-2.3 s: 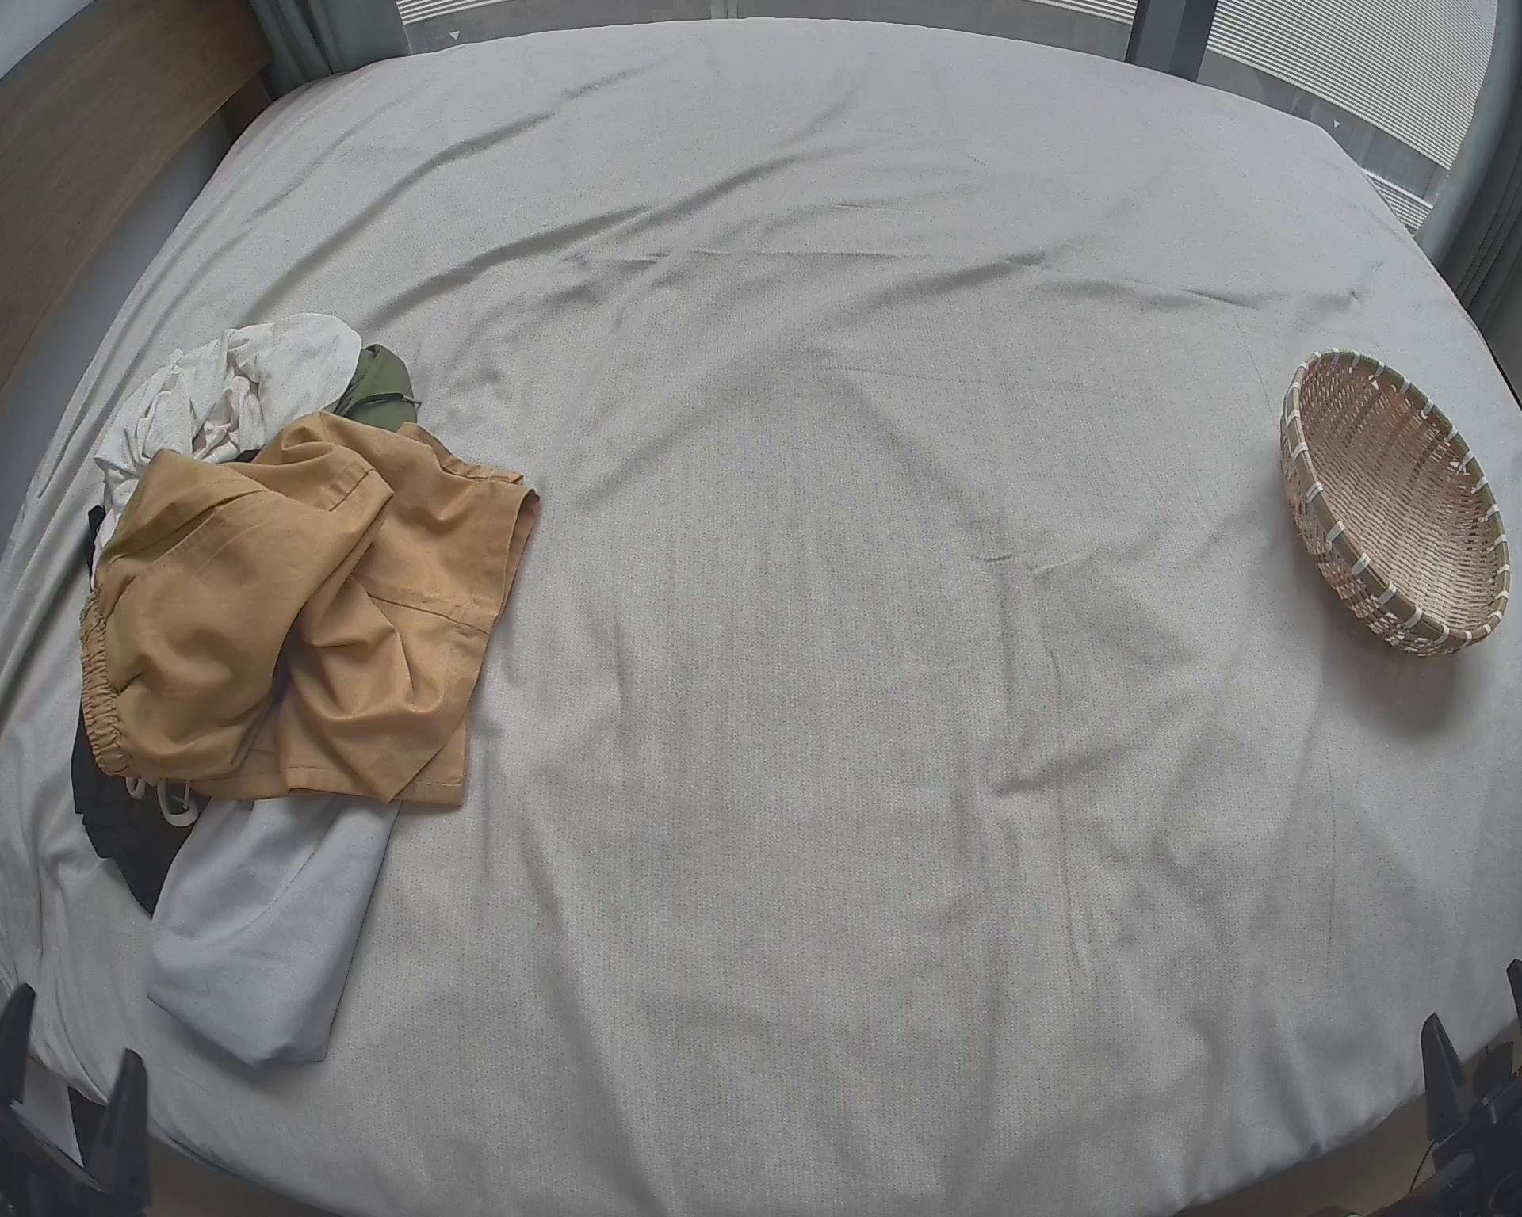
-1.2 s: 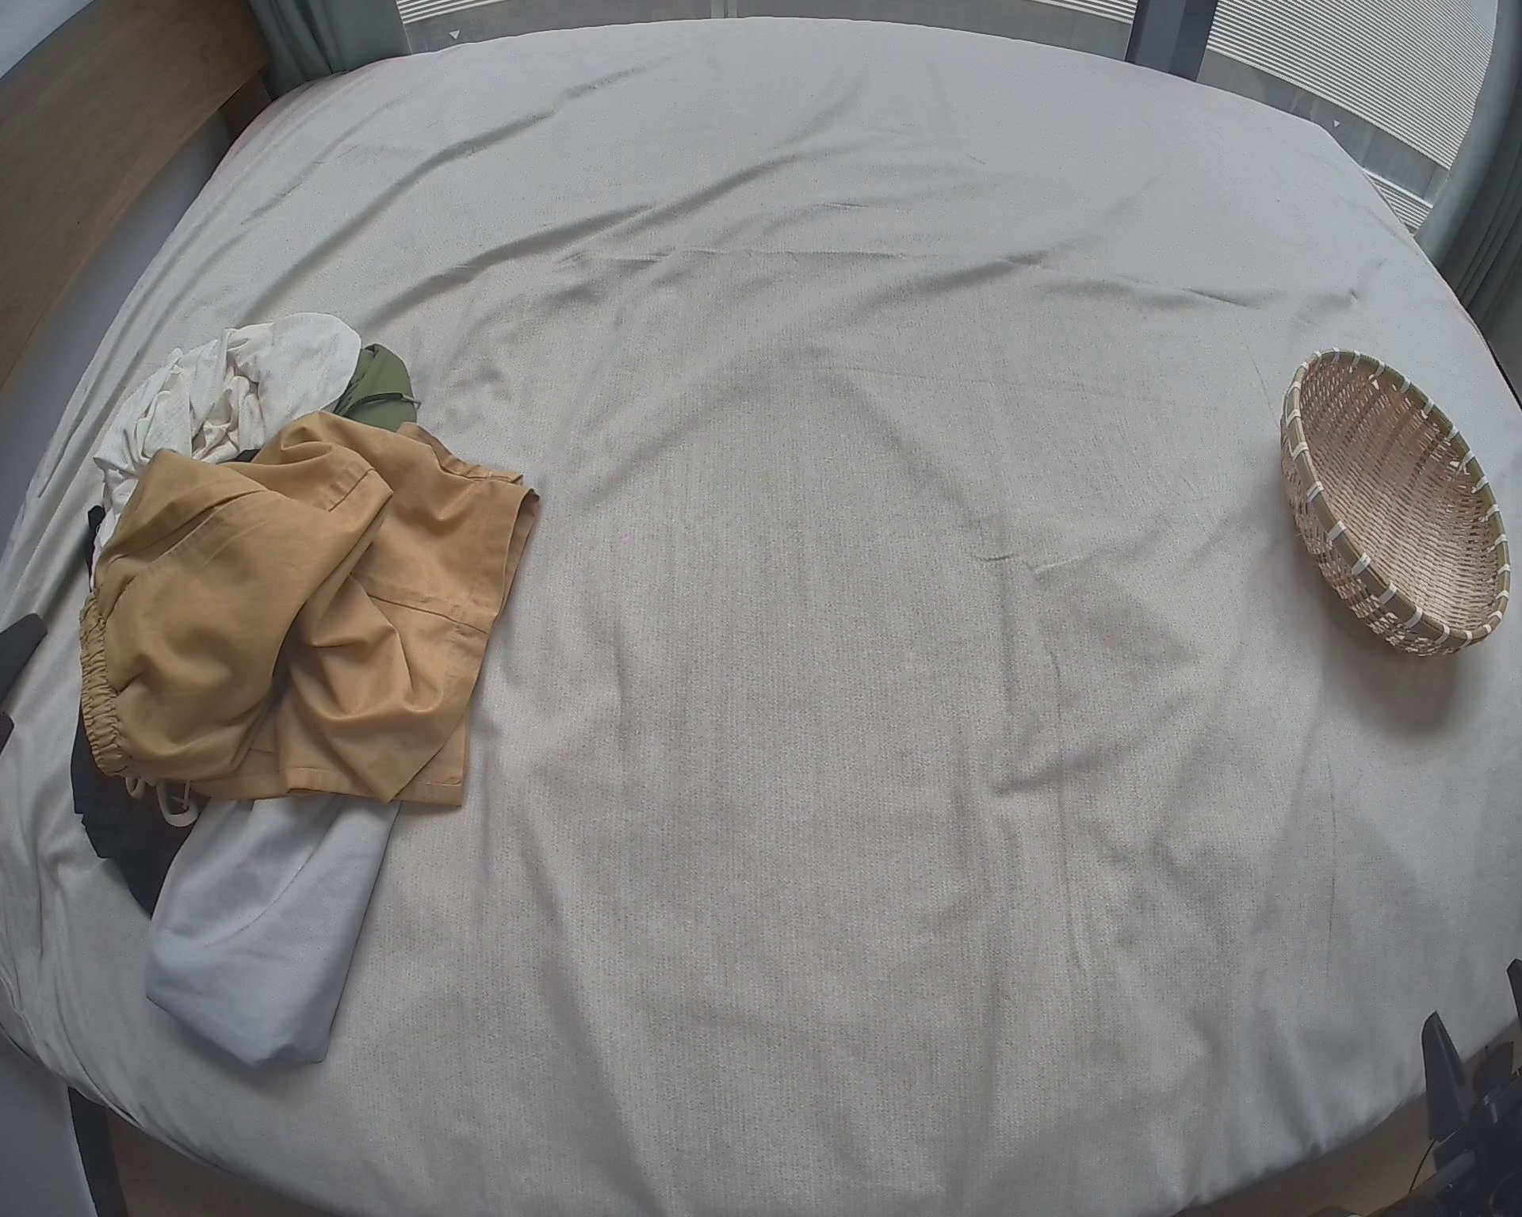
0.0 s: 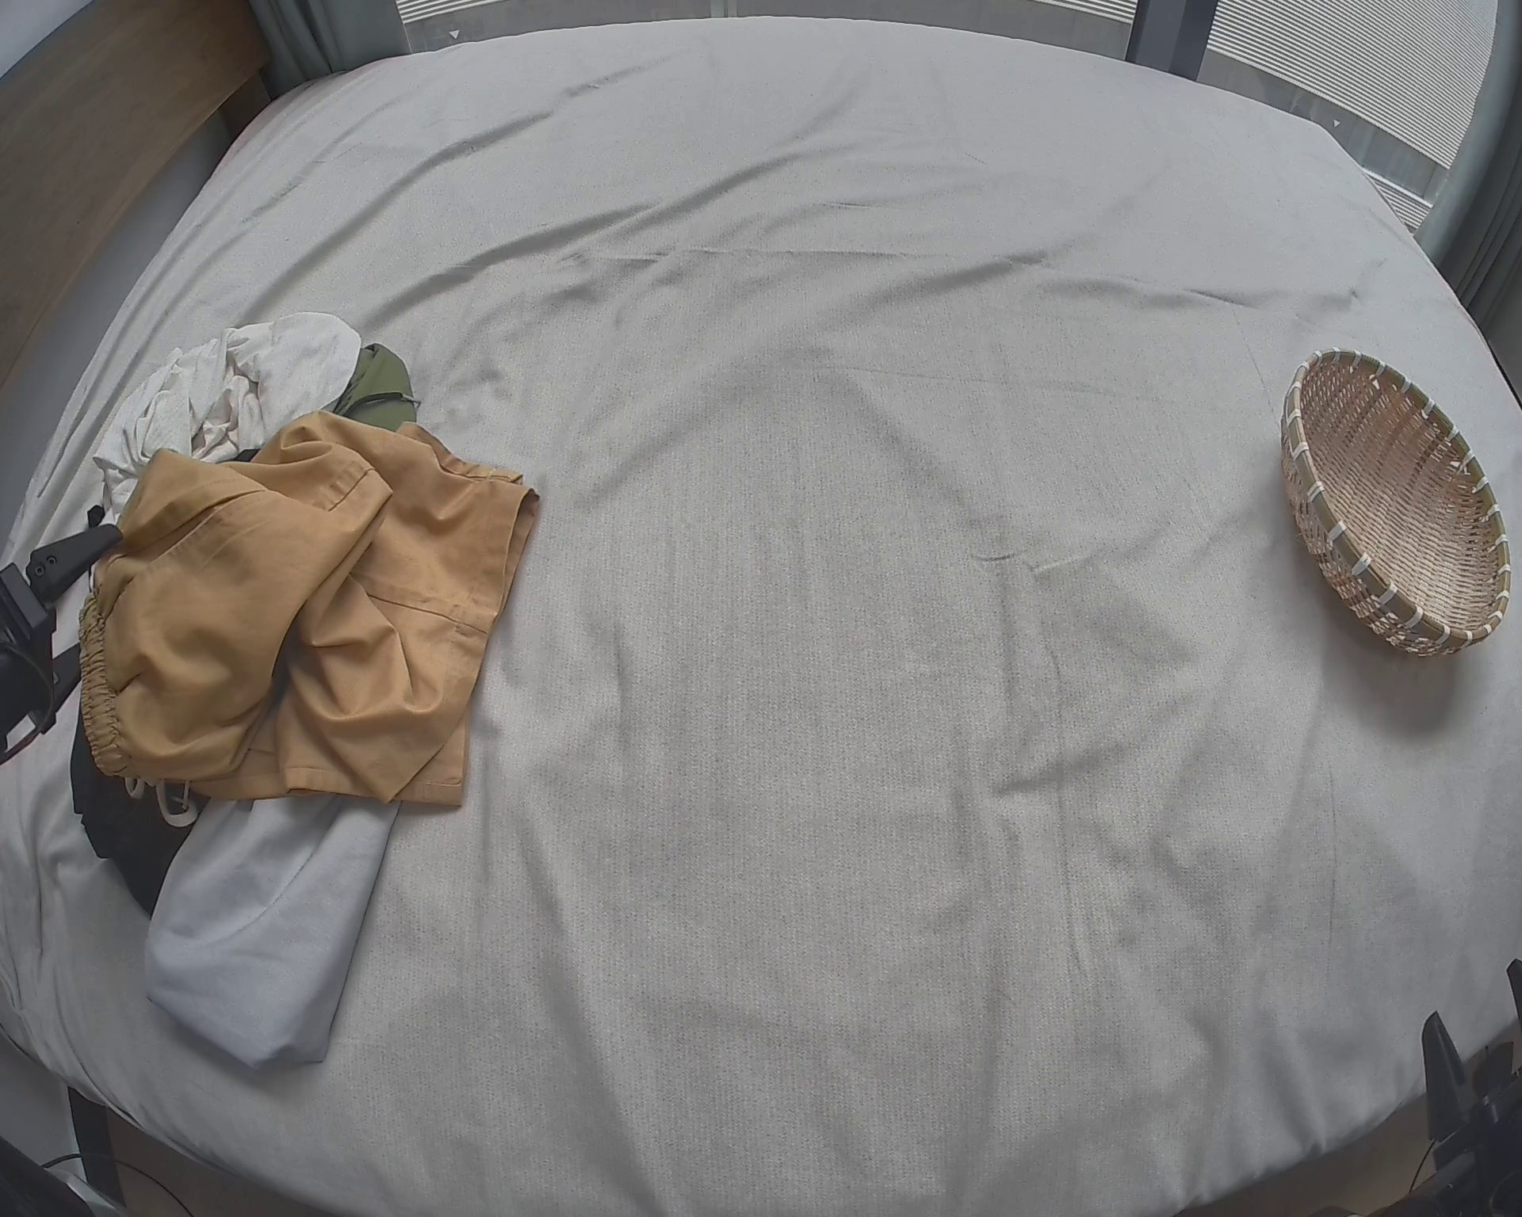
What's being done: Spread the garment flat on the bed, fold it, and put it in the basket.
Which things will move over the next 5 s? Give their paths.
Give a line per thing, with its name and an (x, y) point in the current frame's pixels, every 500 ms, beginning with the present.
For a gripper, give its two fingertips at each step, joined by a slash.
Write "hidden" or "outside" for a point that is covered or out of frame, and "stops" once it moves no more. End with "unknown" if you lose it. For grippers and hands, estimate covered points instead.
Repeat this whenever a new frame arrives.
tan drawstring shorts: (302, 613) (300, 611) (297, 608) (304, 602) (310, 596) (382, 546) (470, 486) (558, 426) (595, 420) (618, 428) (642, 436)
robot's left gripper: (109, 625)/(119, 529) (138, 556)/(135, 445) (135, 547)/(136, 449) (142, 522)/(142, 516) (230, 441)/(229, 434) (411, 289)/(408, 278) (708, 120)/(713, 107) outside outside outside outside

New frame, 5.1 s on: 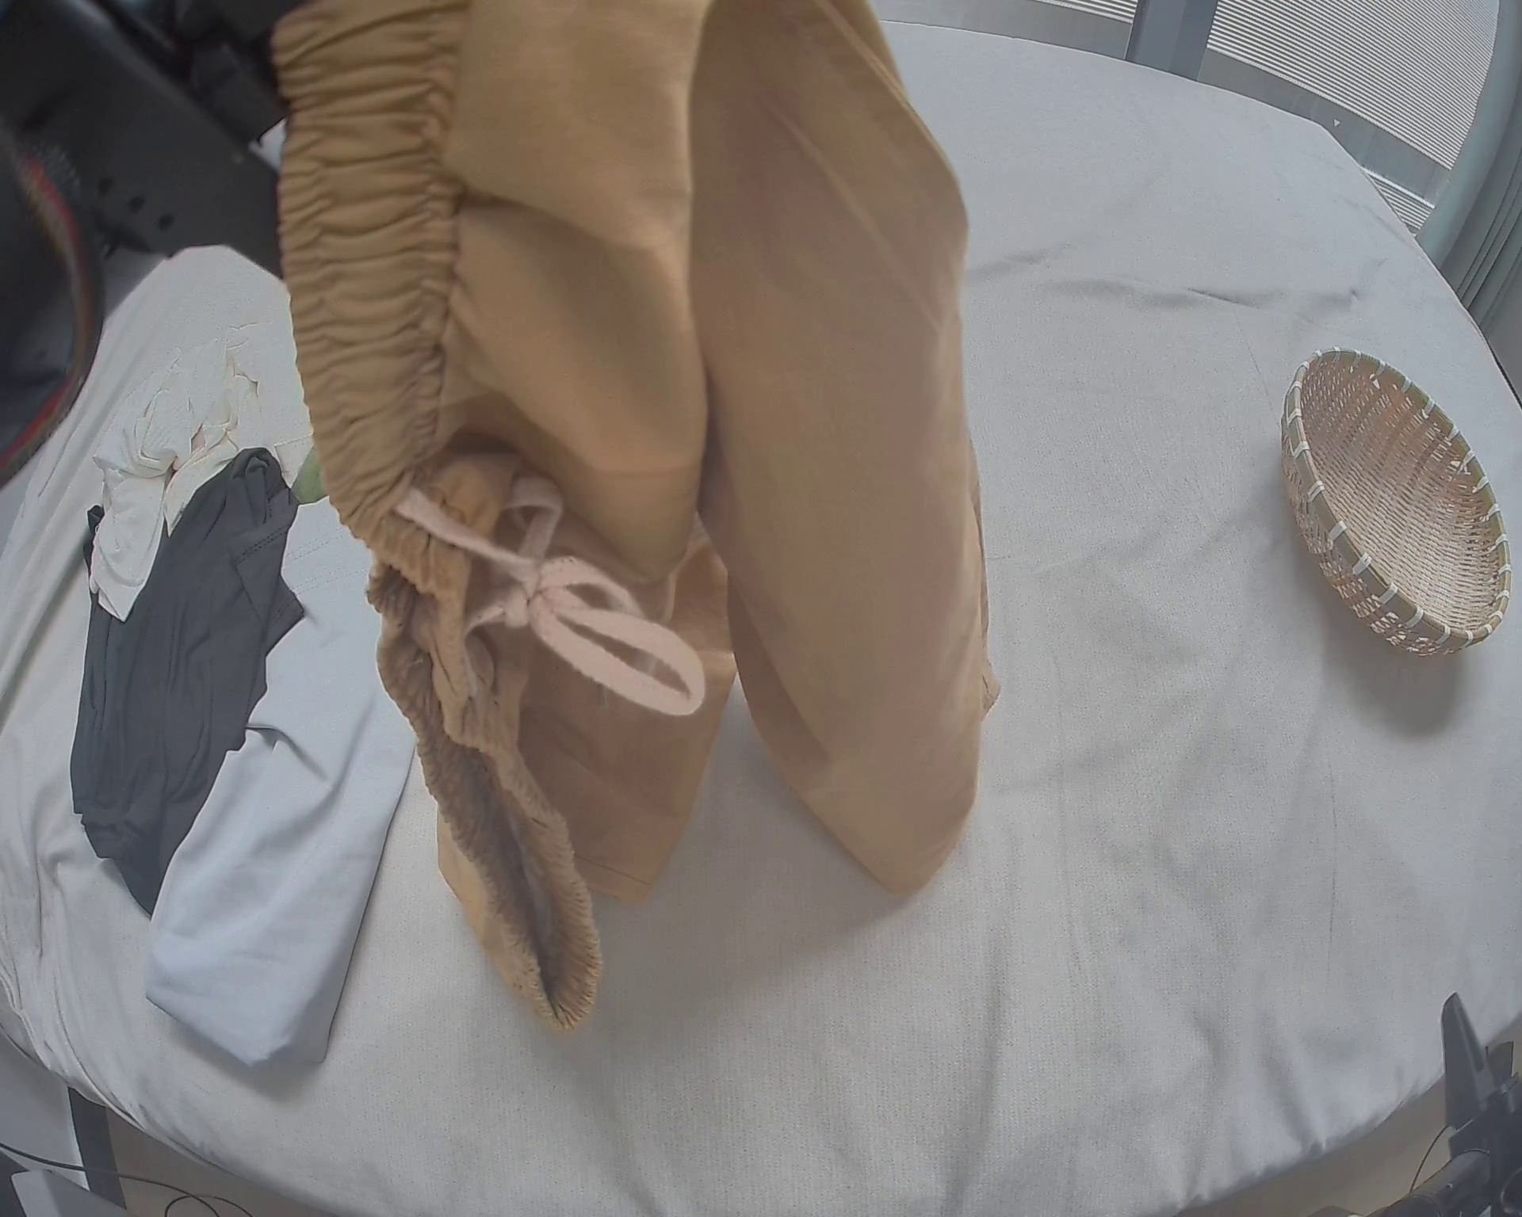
tan drawstring shorts: (647, 437) (657, 437) (668, 437) (680, 437) (690, 440) (682, 441) (675, 442) (666, 442) (661, 440) (735, 443) (797, 534)
robot's left gripper: outside outside outside outside outside outside outside outside outside outside (627, 262)/(629, 248)
robot's right gripper: (1475, 978)/outside (1509, 897)/outside (1370, 742)/(1370, 748) (1109, 750)/(1162, 760) (949, 755)/(1023, 760) (891, 682)/(964, 686) (870, 689)/(944, 689) (894, 671)/(900, 670) (1010, 655)/(1013, 654) (1322, 531)/(1321, 532) (1451, 532)/(1450, 534)

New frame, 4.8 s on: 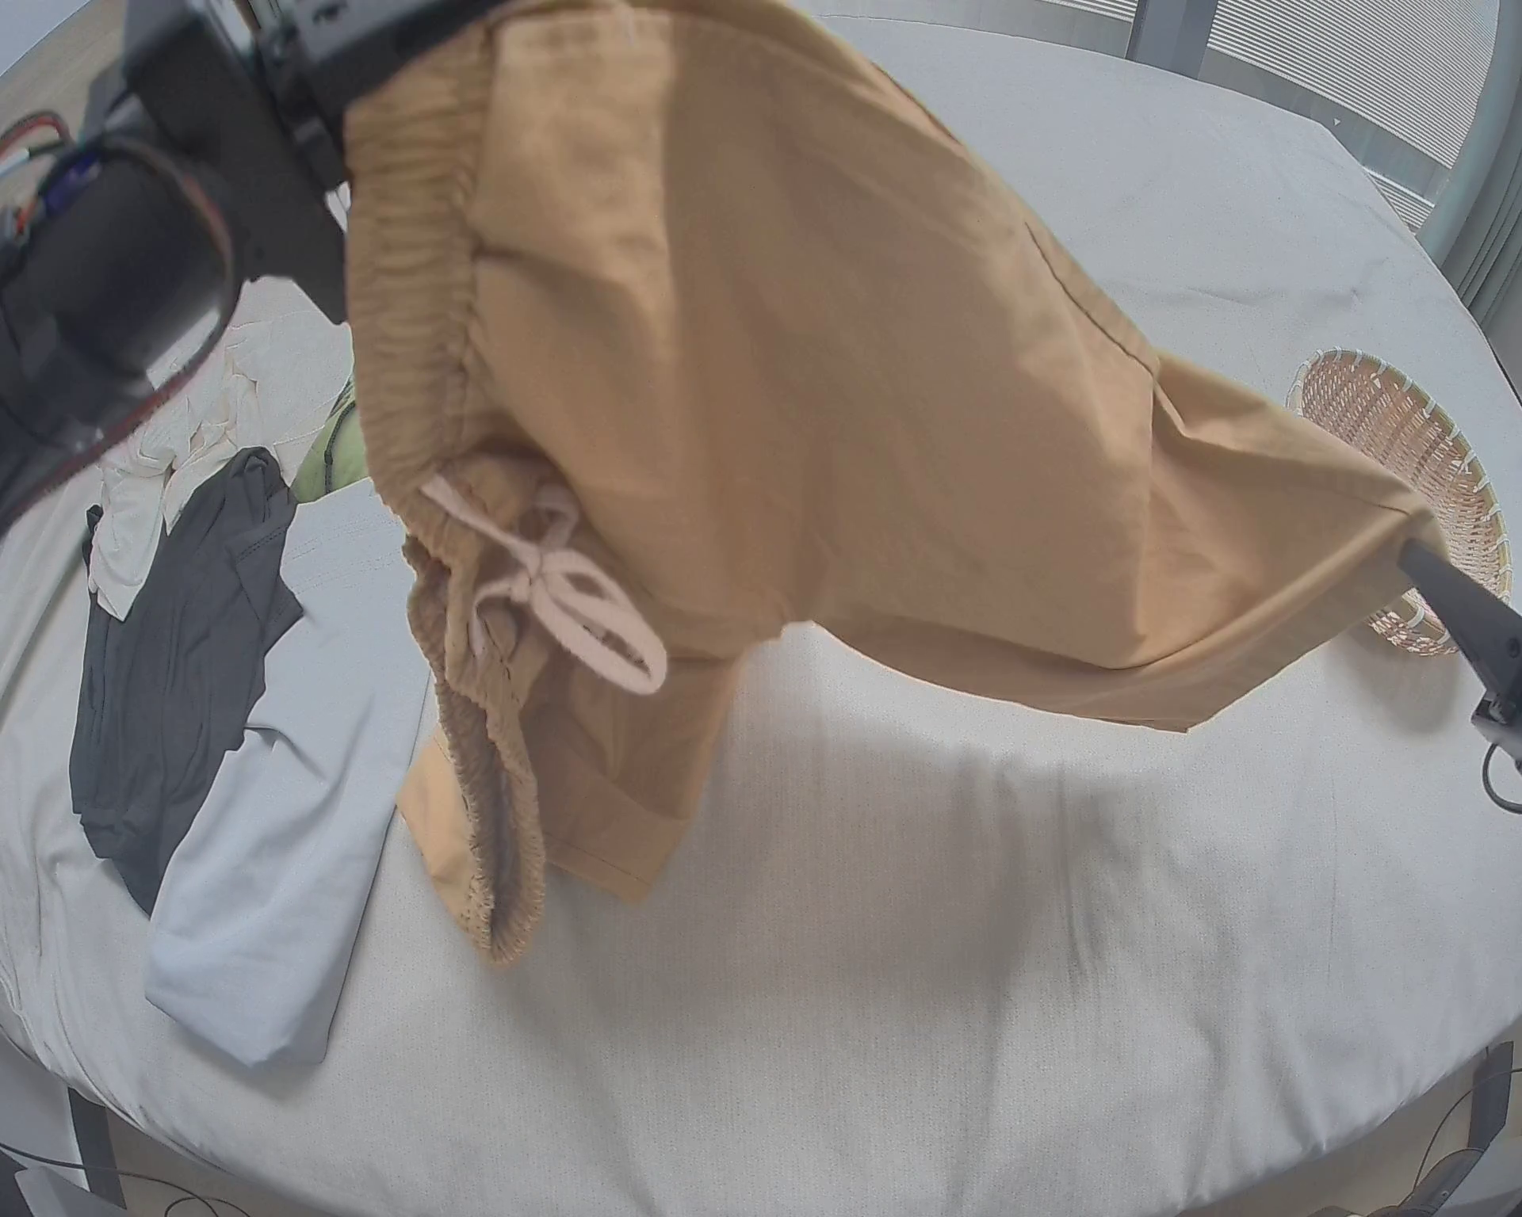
tan drawstring shorts: (780, 444) (823, 668) (814, 705) (813, 725) (813, 719) (814, 715) (816, 711) (813, 704) (823, 606) (821, 468) (798, 379)
robot's left gripper: (617, 15)/outside (607, 473)/(609, 464) (550, 609)/(550, 603) (535, 640)/(535, 635) (539, 599)/(539, 593) (541, 579)/(541, 573) (546, 559)/(545, 552) (534, 527)/(533, 520) (457, 413)/(453, 408) (357, 236)/(351, 226) (130, 2)/outside
robot's right gripper: (1436, 530)/(1435, 532) (1343, 654)/(1344, 655) (1261, 798)/(1262, 798) (1235, 761)/(1265, 772) (1205, 734)/(1227, 745) (1204, 726)/(1222, 731) (1206, 746)/(1213, 747) (1216, 734)/(1217, 734) (1371, 536)/(1370, 538) outside outside

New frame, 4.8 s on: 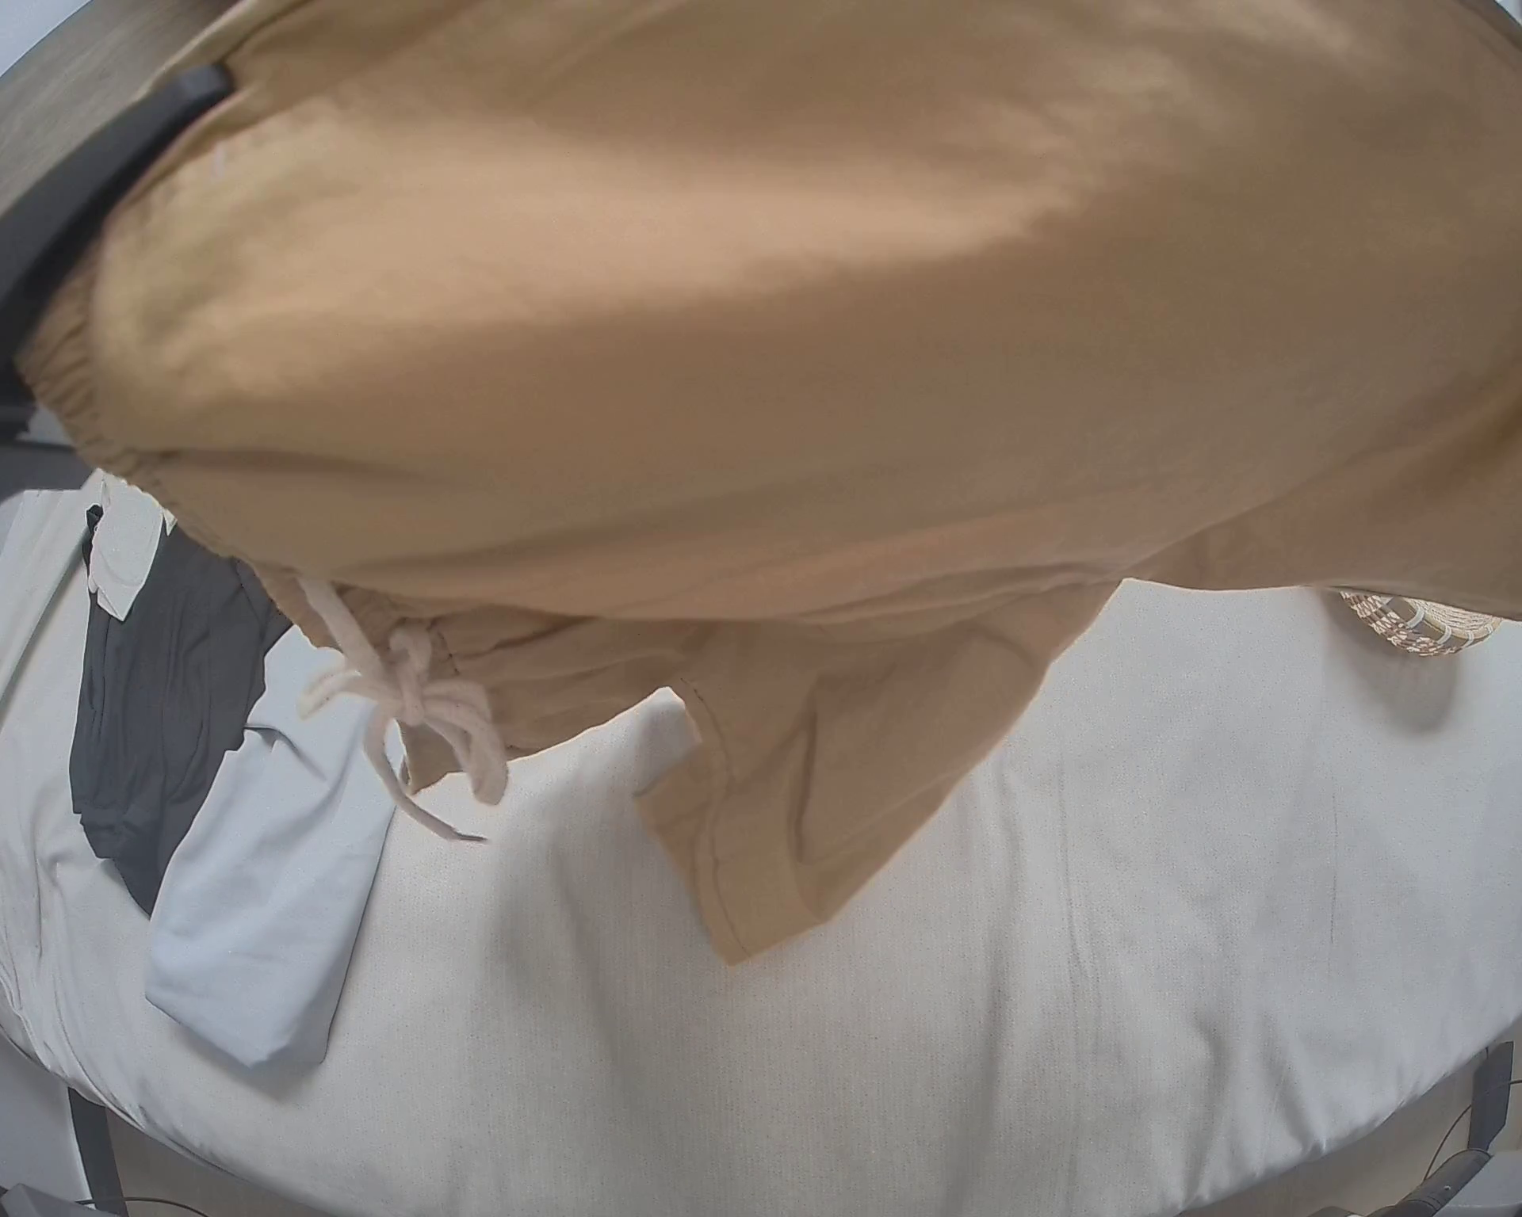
tan drawstring shorts: (804, 371) (790, 392) (795, 547) (801, 616) (809, 607) (815, 579) (808, 580) (799, 623) stops
robot's left gripper: (196, 49)/(187, 37) (113, 83)/(104, 70) (177, 377)/(170, 366) (340, 366)/(339, 357) (448, 318)/(450, 310) (485, 279)/(488, 272) (508, 262)/(511, 255) (471, 360)/(513, 263) (409, 488)/(459, 393) (352, 677)/(377, 600) (328, 701)/(342, 634)
robot's right gripper: outside outside outside (1430, 404)/(1429, 407) (1324, 370)/(1324, 373) (1258, 330)/(1259, 333) (1218, 311)/(1220, 314) (1208, 302)/(1236, 359) (1213, 551)/(1242, 596) (1128, 729)/(1173, 747) (1075, 742)/(1128, 754)

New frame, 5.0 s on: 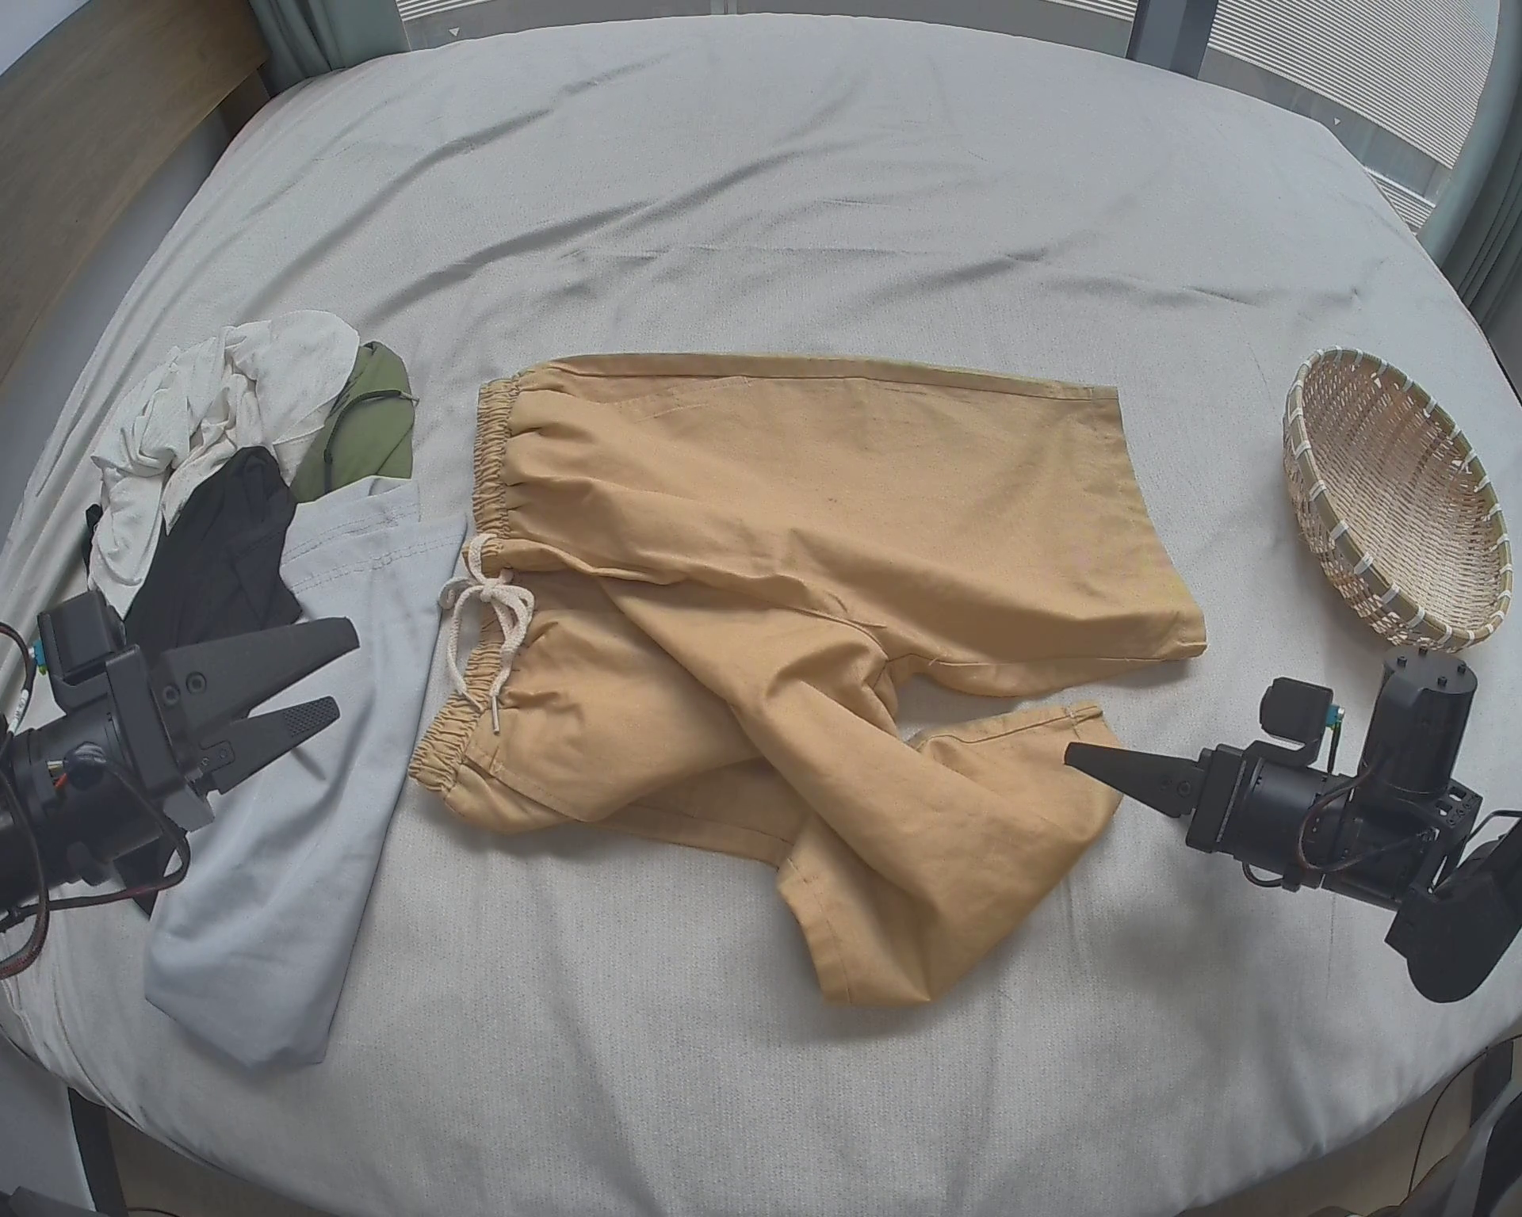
robot's left gripper: (328, 701)/(342, 634) (326, 720)/(339, 657) (325, 721)/(336, 661) (325, 720)/(335, 662) (324, 722)/(335, 664) (323, 724)/(334, 666) (324, 733)/(335, 677) (320, 718)/(330, 665) (321, 724)/(333, 672) (322, 735)/(333, 687) (323, 749)/(334, 704)
robot's right gripper: (1075, 742)/(1128, 754) (1052, 729)/(1094, 738) (1102, 712)/(1105, 712) (1161, 576)/(1161, 577) (1175, 514)/(1175, 515) (1219, 570)/(1219, 570) (1220, 589)/(1221, 588) (1099, 418)/(1102, 420) (1076, 416)/(1095, 429) (1139, 494)/(1193, 528) (1142, 734)/(1204, 706)

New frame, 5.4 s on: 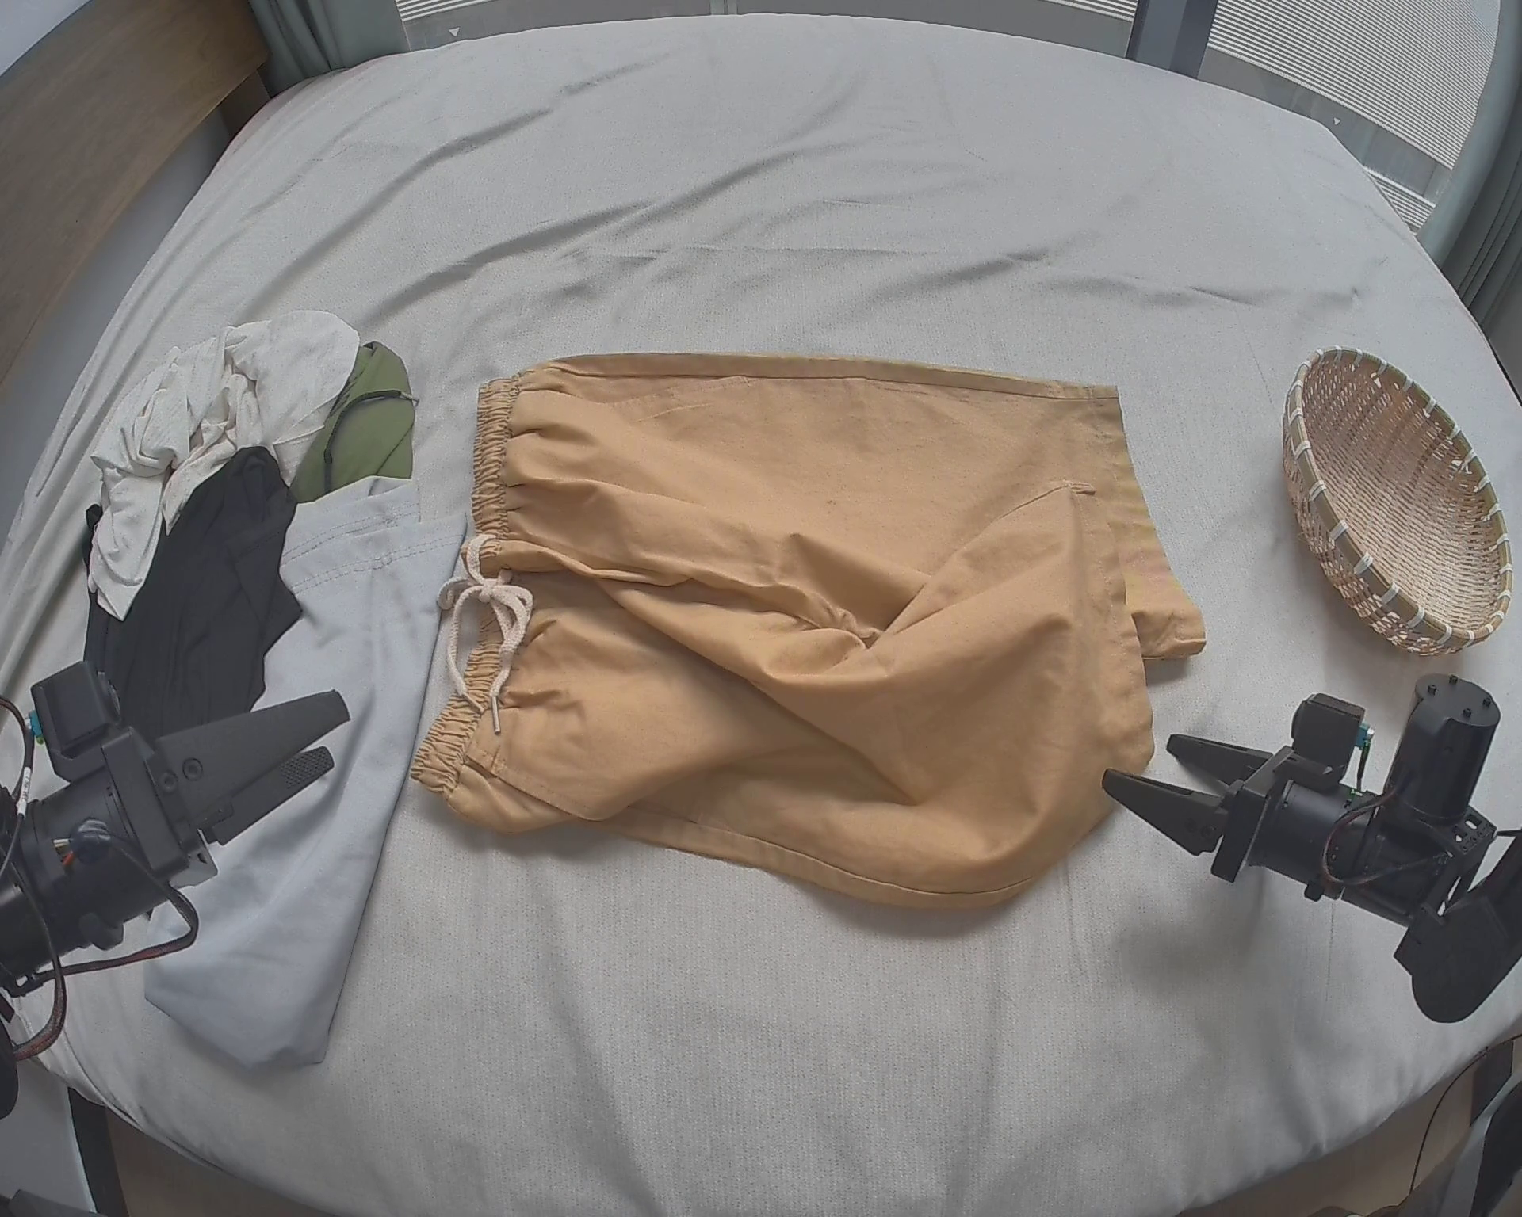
robot's left gripper: (322, 751)/(333, 707) (317, 752)/(327, 706) (314, 754)/(325, 709) (324, 780)/(351, 742) (352, 821)/(415, 804) (408, 761)/(475, 729) (431, 750)/(498, 718) (459, 736)/(464, 733) (446, 704)/(451, 701) (444, 708)/(450, 705) (440, 747)/(445, 744)
robot's right gripper: (1110, 765)/(1172, 732) (1043, 829)/(1105, 780) (1139, 811)/(1168, 770) (1262, 742)/(1293, 732) (1263, 742)/(1295, 734) (1262, 743)/(1295, 734) (1262, 743)/(1294, 735) (1181, 820)/(1228, 793) (1124, 857)/(1170, 825) (1139, 844)/(1142, 842) (1198, 885)/(1201, 883)

